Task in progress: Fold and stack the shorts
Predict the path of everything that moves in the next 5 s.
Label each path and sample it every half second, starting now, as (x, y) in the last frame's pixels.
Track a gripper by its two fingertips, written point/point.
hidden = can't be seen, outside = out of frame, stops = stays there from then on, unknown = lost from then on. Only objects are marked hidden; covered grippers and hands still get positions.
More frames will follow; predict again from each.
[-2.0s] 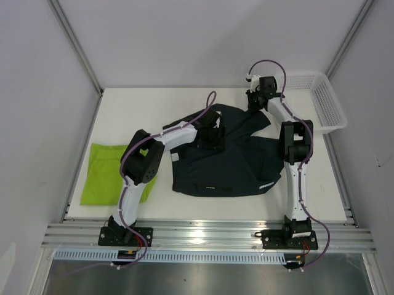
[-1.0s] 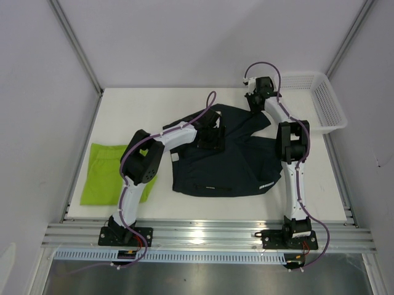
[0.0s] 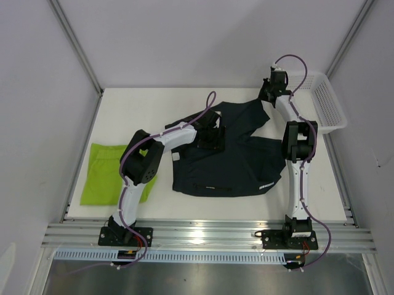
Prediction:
dark navy shorts: (224, 152) (225, 151) (231, 149) (231, 149) (231, 149) (232, 149) (209, 138) (201, 134) stops
robot's left gripper: (210, 150)/(224, 151) (211, 150)/(225, 151) (194, 120)/(210, 118) (179, 122)/(194, 119) (166, 128)/(181, 124) (176, 127)/(182, 125) (145, 121)/(152, 115) (150, 116)/(164, 107) (156, 108)/(172, 100) (199, 132)/(212, 126) (200, 132)/(212, 127)
robot's right gripper: (261, 96)/(261, 96) (254, 90)/(254, 90) (261, 94)/(266, 97) (253, 94)/(262, 95) (267, 125)/(277, 129) (275, 140)/(284, 144) (272, 158)/(280, 162) (252, 153)/(260, 156) (246, 137)/(255, 138) (243, 145)/(248, 146) (254, 156)/(254, 156)

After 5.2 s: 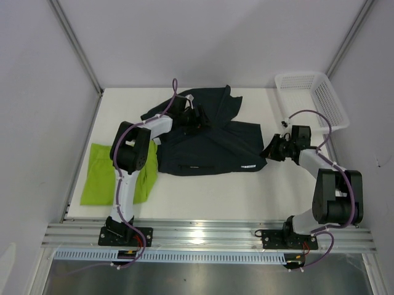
robot's left gripper: (199, 132)/(212, 126) (199, 132)/(212, 126) (189, 134)/(203, 129) (176, 151)/(191, 144) (167, 156)/(183, 149) (166, 170)/(180, 161) (165, 169)/(179, 160) (164, 168)/(177, 159) stops
robot's right gripper: (261, 154)/(261, 154) (264, 158)/(268, 160) (268, 155)/(279, 162) (262, 169)/(269, 175) (262, 160)/(268, 166) (265, 158)/(267, 161) (269, 161)/(275, 168) (264, 166)/(270, 173) (263, 167)/(263, 167) (273, 165)/(274, 167) (279, 162)/(286, 173)

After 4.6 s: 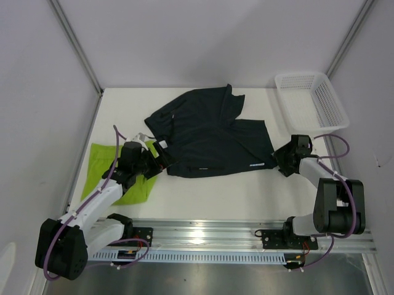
dark navy shorts: (209, 136) (209, 136) (209, 136) (209, 136) (209, 136) (209, 136) (210, 138) (211, 138) (207, 138) (211, 146) (213, 144)
robot's left gripper: (162, 169)/(176, 160) (162, 169)/(176, 160) (161, 170)/(175, 161) (161, 170)/(175, 161) (162, 170)/(176, 161) (168, 182)/(181, 172) (167, 176)/(177, 165) (174, 167)/(174, 167) (163, 150)/(163, 150) (158, 156)/(158, 156) (163, 136)/(163, 136)
robot's right gripper: (272, 158)/(280, 169) (281, 160)/(289, 171) (274, 167)/(278, 173) (270, 159)/(275, 166) (272, 159)/(272, 159) (274, 162)/(274, 162) (273, 164)/(273, 164) (274, 165)/(274, 165) (281, 158)/(281, 158) (285, 154)/(285, 154) (282, 130)/(282, 130)

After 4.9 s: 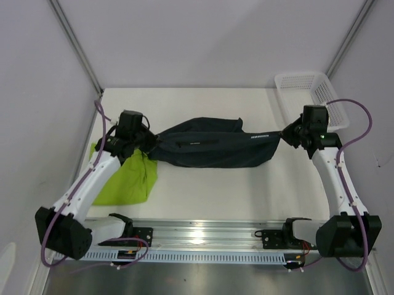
dark navy shorts: (212, 145) (218, 130) (232, 125) (229, 136) (224, 134) (221, 129) (218, 124) (214, 126) stops
robot's left gripper: (161, 140)/(161, 140) (176, 114)/(176, 114) (192, 128)/(192, 128) (187, 168)/(187, 168) (177, 160)/(177, 160) (167, 141)/(167, 141) (162, 134)/(162, 134) (158, 142)/(161, 124) (150, 131)/(158, 114) (158, 124)/(174, 114) (169, 118)/(188, 116)
robot's right gripper: (281, 134)/(281, 134) (291, 110)/(291, 110) (310, 117)/(310, 117) (302, 126)/(302, 126) (284, 110)/(284, 110) (265, 94)/(265, 94) (254, 83)/(254, 83) (245, 79)/(249, 85) (242, 80)/(250, 87) (228, 102)/(228, 102) (210, 129)/(210, 129)

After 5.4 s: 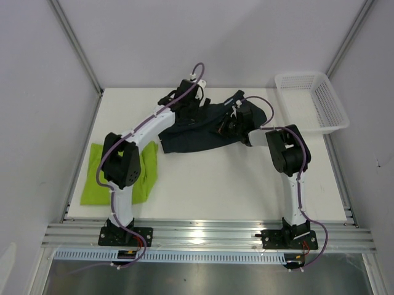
robot's left gripper: (182, 110)/(200, 117) (185, 119)/(200, 129) (189, 118)/(197, 124) (186, 117)/(199, 126) (189, 120)/(202, 130) (191, 121)/(200, 128) (192, 123)/(197, 127) (195, 126)/(195, 126) (179, 106)/(185, 108) (160, 104)/(177, 104) (169, 115)/(185, 112)
robot's right gripper: (209, 131)/(209, 131) (211, 136)/(211, 136) (211, 136)/(211, 136) (211, 136)/(211, 136) (210, 135)/(210, 135) (210, 135)/(210, 135) (210, 135)/(210, 135) (210, 135)/(210, 135) (210, 135)/(210, 135) (210, 134)/(210, 134) (218, 120)/(218, 120)

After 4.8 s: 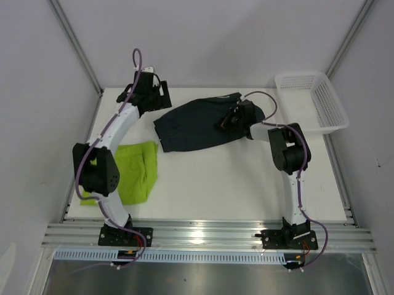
dark navy shorts: (209, 124) (209, 124) (209, 124) (210, 131) (211, 138) stops
robot's left gripper: (153, 108)/(171, 104) (195, 136)/(199, 135) (197, 140)/(198, 139) (200, 150)/(201, 149) (197, 158)/(201, 157) (185, 136)/(204, 132) (163, 164)/(181, 159) (156, 168)/(174, 162) (153, 173)/(170, 165) (149, 173)/(165, 164) (148, 174)/(164, 165)
robot's right gripper: (215, 126)/(215, 126) (223, 109)/(223, 109) (227, 109)/(227, 109) (226, 103)/(226, 103) (224, 95)/(224, 95) (247, 94)/(252, 103) (256, 135)/(265, 147) (218, 154)/(230, 162) (189, 164)/(200, 175) (186, 154)/(189, 170) (188, 156)/(189, 159)

